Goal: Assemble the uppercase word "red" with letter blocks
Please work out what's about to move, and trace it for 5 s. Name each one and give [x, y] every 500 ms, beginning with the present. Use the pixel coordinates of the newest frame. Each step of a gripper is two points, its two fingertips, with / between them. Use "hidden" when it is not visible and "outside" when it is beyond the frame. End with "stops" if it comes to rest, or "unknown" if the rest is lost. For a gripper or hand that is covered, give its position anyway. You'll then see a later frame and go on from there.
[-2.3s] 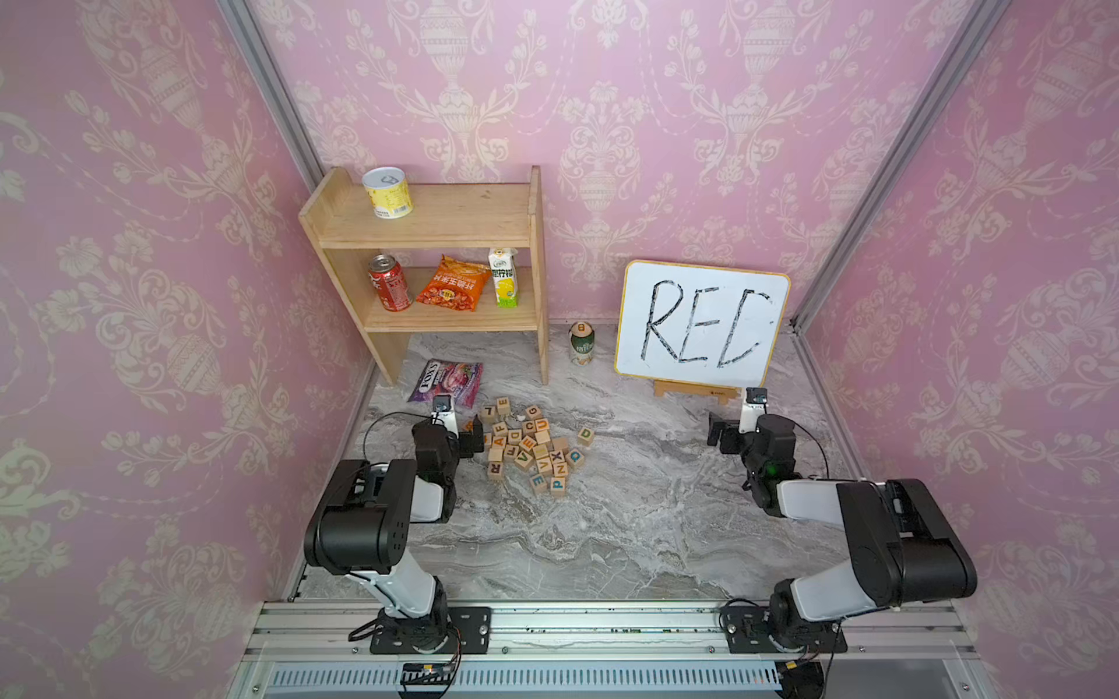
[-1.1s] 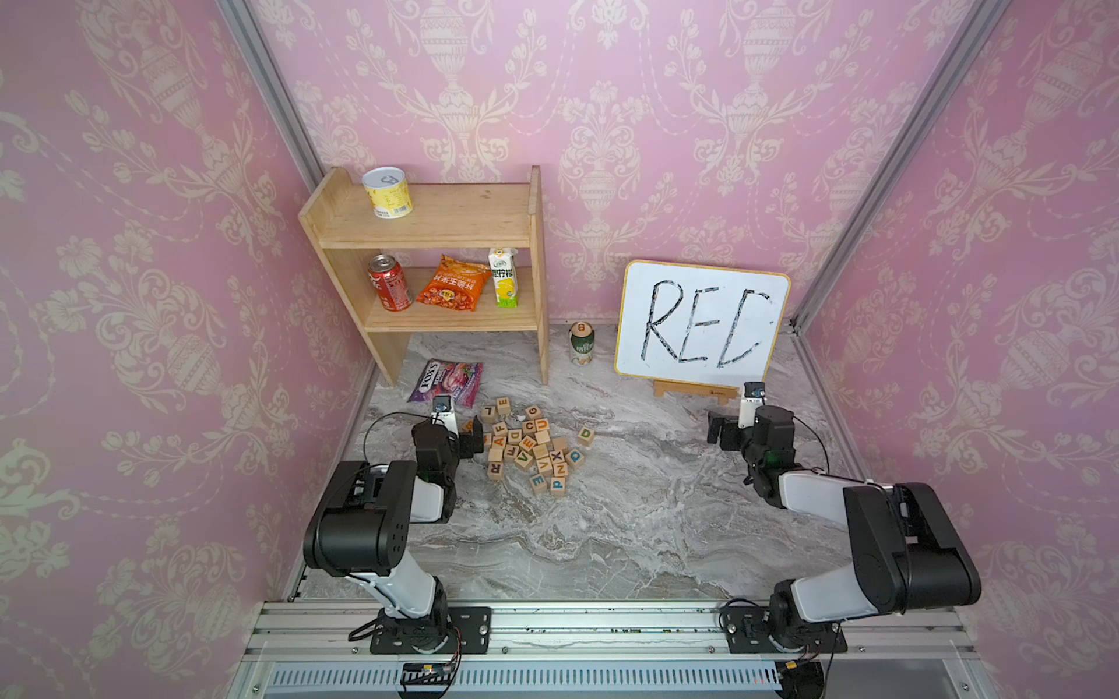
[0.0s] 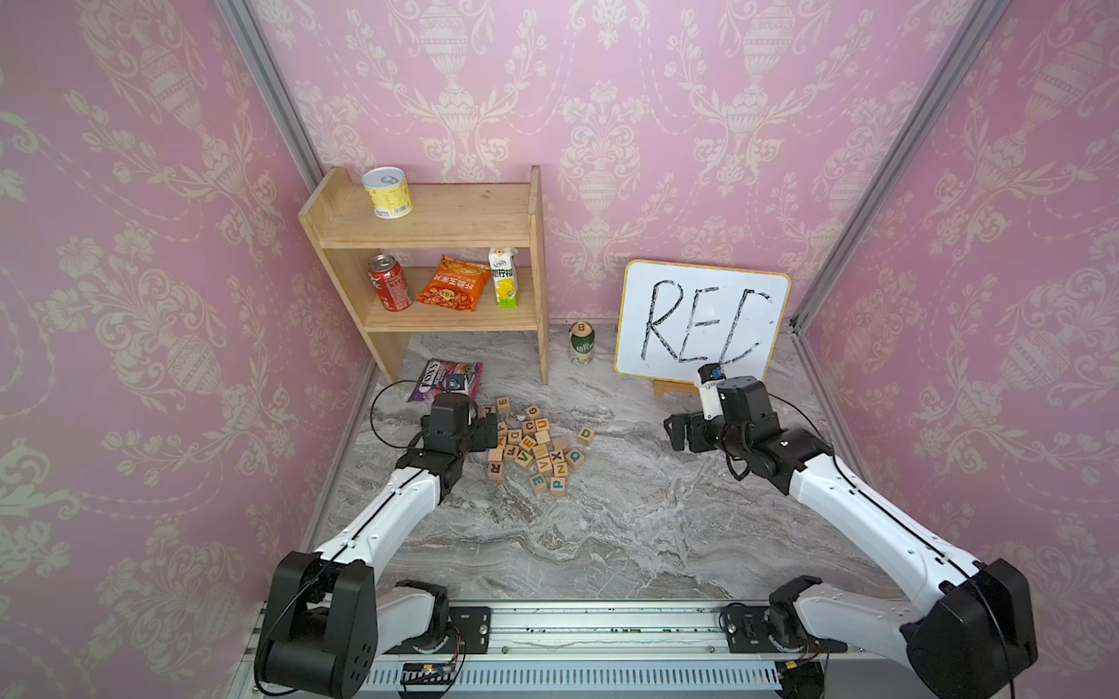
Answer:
robot's left gripper: [445, 421]/[490, 419] [444, 444]/[491, 441] [441, 465]/[489, 461] [463, 474]/[498, 472] [475, 477]/[507, 474] [482, 476]/[510, 474] [492, 471]/[505, 471] [499, 464]/[513, 467] [531, 457]/[544, 463] [574, 472]/[583, 483] [597, 484]/[603, 497]
robot's right gripper: [664, 424]/[706, 417] [631, 446]/[674, 433] [599, 449]/[644, 431] [580, 466]/[626, 444] [586, 464]/[633, 442] [594, 464]/[641, 442] [600, 463]/[647, 441] [606, 470]/[653, 447] [618, 485]/[664, 461] [637, 500]/[683, 478] [647, 512]/[693, 494]

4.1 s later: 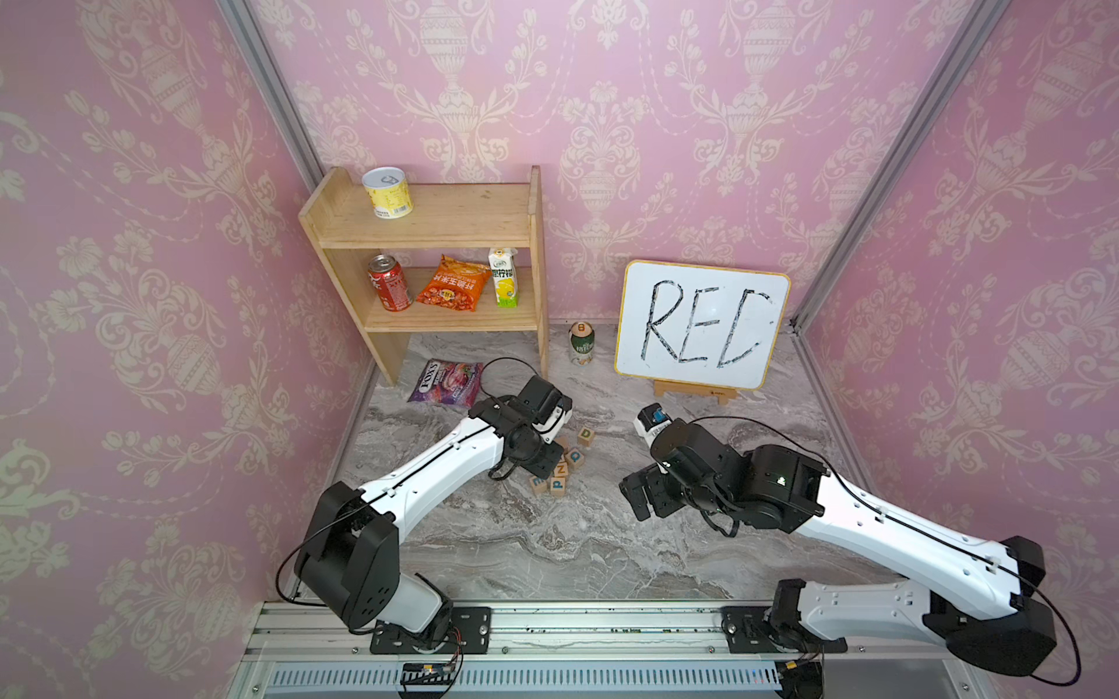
robot's left gripper: [540, 458]/[553, 466] [580, 474]/[589, 486] [599, 487]/[605, 500] [601, 487]/[608, 506] [598, 463]/[625, 497] [591, 463]/[631, 481] [584, 496]/[619, 495] [594, 499]/[619, 496] [602, 497]/[615, 496] [602, 489]/[616, 491] [610, 481]/[620, 489]
robot's right gripper: [622, 487]/[667, 463] [640, 505]/[686, 483] [648, 512]/[694, 495] [648, 512]/[694, 496] [649, 508]/[695, 492] [646, 518]/[689, 495] [645, 539]/[687, 513] [639, 546]/[681, 518] [642, 540]/[686, 513] [648, 529]/[693, 505] [653, 522]/[698, 502]

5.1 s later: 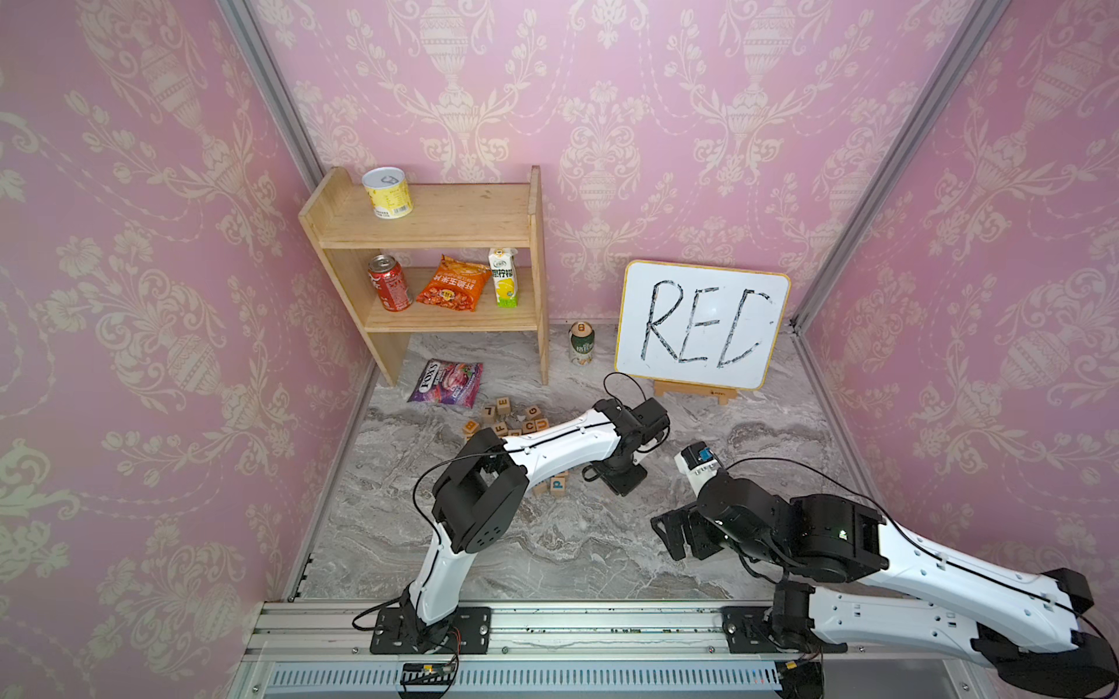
robot's left gripper: [612, 479]/[621, 489] [620, 480]/[628, 493] [617, 463]/[646, 496] [602, 475]/[645, 487] [604, 500]/[634, 492] [619, 490]/[635, 484] [608, 484]/[633, 482] [618, 488]/[636, 487] [629, 483]/[643, 482] [632, 485]/[654, 483] [621, 485]/[665, 482]

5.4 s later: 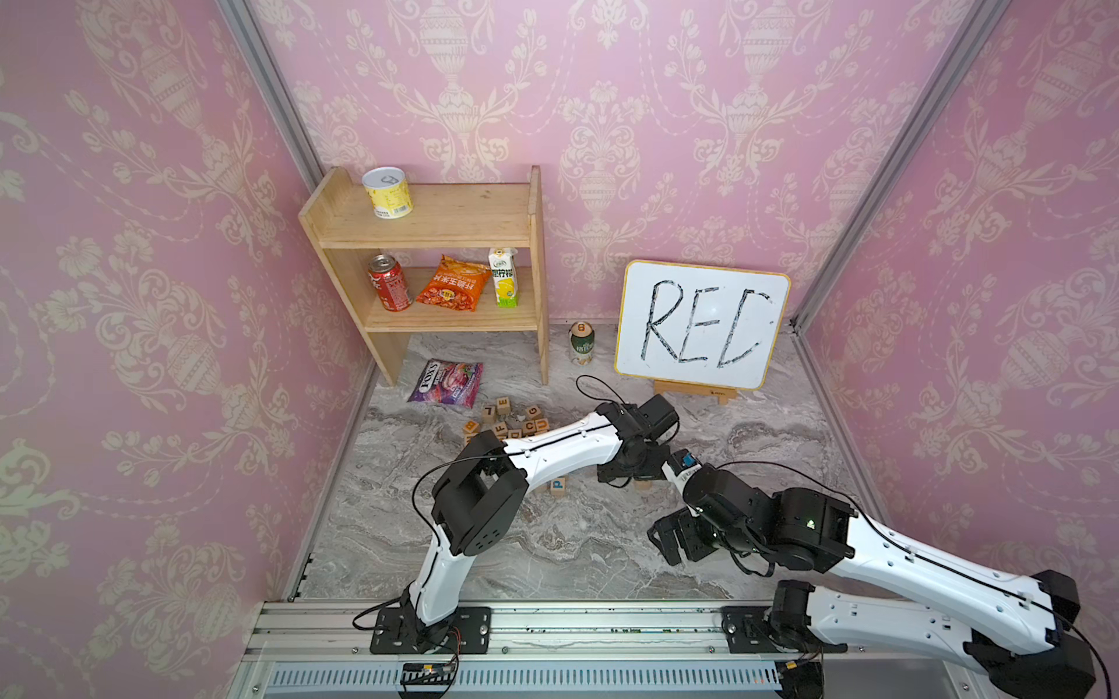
robot's left gripper: [616, 476]/[661, 473] [585, 476]/[630, 474] [550, 479]/[591, 474] [521, 484]/[553, 477] [516, 489]/[544, 481] [524, 488]/[547, 480] [531, 488]/[545, 484] [534, 482]/[547, 475] [548, 471]/[558, 460] [574, 454]/[582, 442] [601, 445]/[609, 433]
robot's right gripper: [649, 535]/[691, 514] [631, 531]/[672, 506] [605, 525]/[644, 500] [585, 516]/[624, 490] [573, 515]/[611, 488] [567, 510]/[605, 482] [571, 509]/[609, 481] [576, 504]/[614, 477] [594, 507]/[634, 480] [612, 502]/[653, 479] [637, 498]/[680, 479]

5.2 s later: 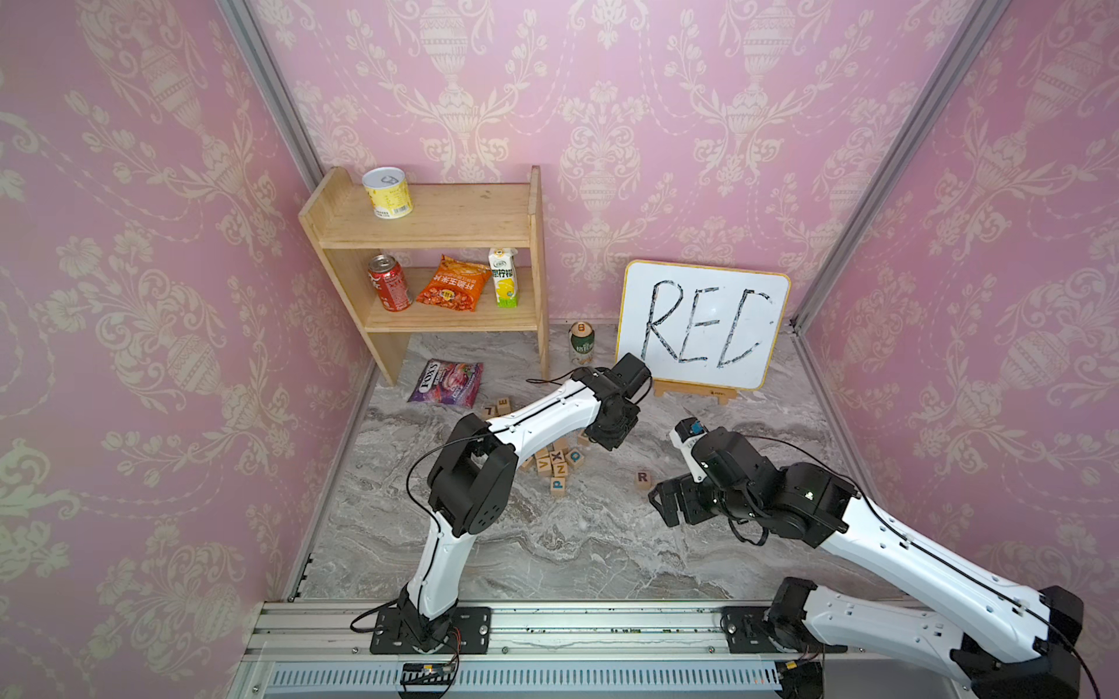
robot's left gripper: [617, 440]/[625, 429] [643, 442]/[652, 432] [659, 452]/[668, 443] [658, 457]/[684, 434] [642, 445]/[677, 422] [591, 447]/[627, 423] [571, 451]/[609, 430] [574, 443]/[616, 440] [581, 444]/[618, 456] stops
robot's right gripper: [650, 498]/[694, 482] [673, 503]/[717, 492] [675, 505]/[720, 495] [675, 504]/[719, 495] [665, 498]/[709, 491] [654, 482]/[700, 483] [651, 459]/[696, 468] [647, 442]/[691, 458] [644, 436]/[686, 456] [649, 439]/[677, 456] [654, 445]/[673, 456]

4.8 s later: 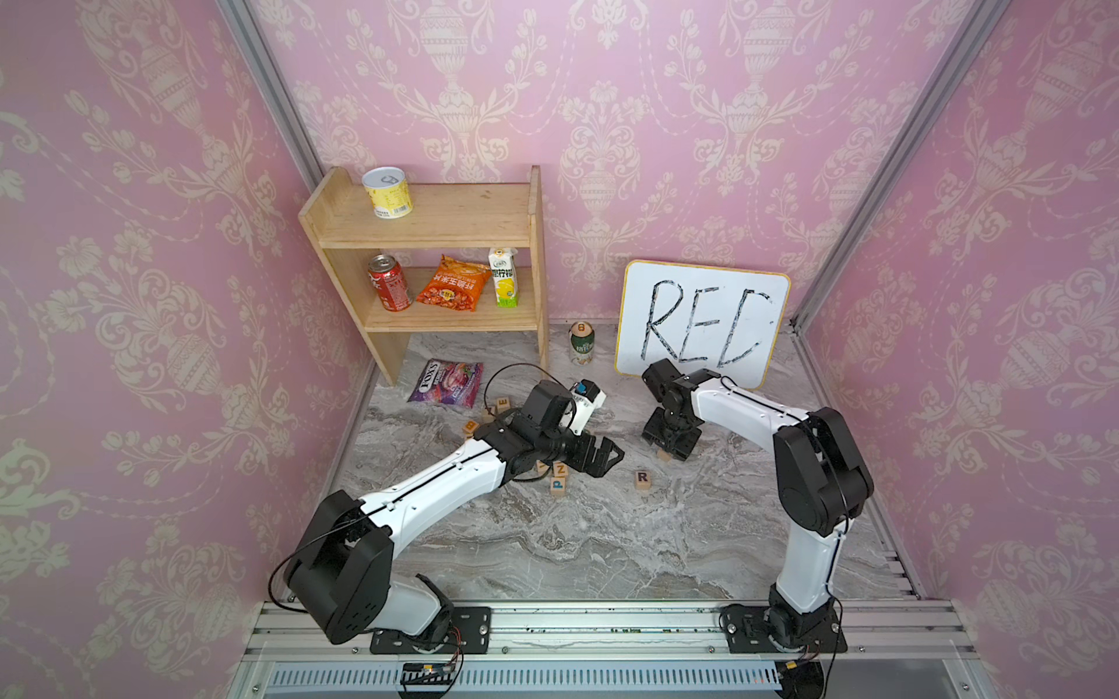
wooden block with letter E: [663, 453] [664, 454] [664, 454] [676, 470] [676, 476] hidden [664, 477] stops
robot's left gripper: [587, 439]/[622, 456] [587, 439]/[622, 457] [586, 441]/[621, 459] [584, 448]/[619, 466] [593, 464]/[628, 484] [585, 477]/[622, 497] [583, 477]/[620, 496] [583, 477]/[620, 496] [578, 473]/[617, 492] [563, 441]/[604, 454] [544, 434]/[586, 442]
robot's right gripper: [652, 443]/[674, 456] [661, 447]/[671, 453] [662, 449]/[673, 454] [672, 465]/[684, 469] [672, 474]/[684, 475] [662, 477]/[674, 476] [658, 476]/[671, 475] [656, 476]/[673, 475] [648, 461]/[676, 460] [631, 440]/[674, 439] [617, 427]/[659, 431]

